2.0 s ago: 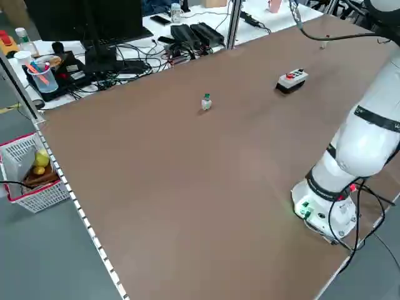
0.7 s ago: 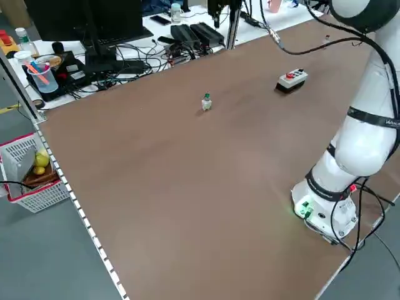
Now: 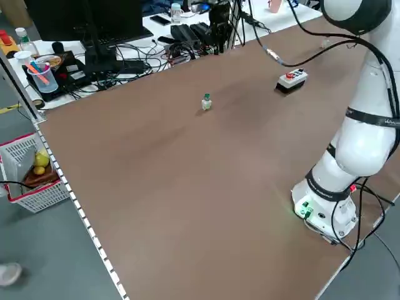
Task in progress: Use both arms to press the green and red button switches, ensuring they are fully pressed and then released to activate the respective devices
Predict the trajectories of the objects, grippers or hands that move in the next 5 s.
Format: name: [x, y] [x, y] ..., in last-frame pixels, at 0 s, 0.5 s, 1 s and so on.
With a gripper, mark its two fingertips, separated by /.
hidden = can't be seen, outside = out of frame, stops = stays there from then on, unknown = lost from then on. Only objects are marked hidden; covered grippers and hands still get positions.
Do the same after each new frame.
left gripper: [219, 53]/[223, 53] [215, 68]/[217, 68] [210, 82]/[212, 82] [208, 88]/[210, 88] [206, 93]/[208, 93] [206, 95]/[208, 95] stops

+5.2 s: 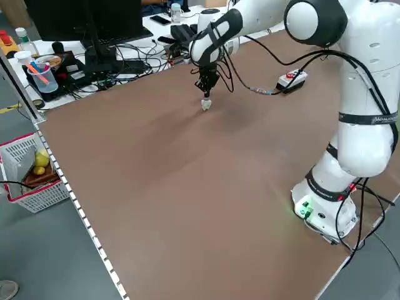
left gripper: [206, 97]/[208, 97] [205, 94]/[208, 94] [205, 90]/[208, 90] [204, 75]/[211, 73] outside outside outside outside outside outside outside
right gripper: outside outside outside outside outside outside [329, 34]/[332, 34] [329, 30]/[334, 29] [329, 27]/[336, 25] outside outside

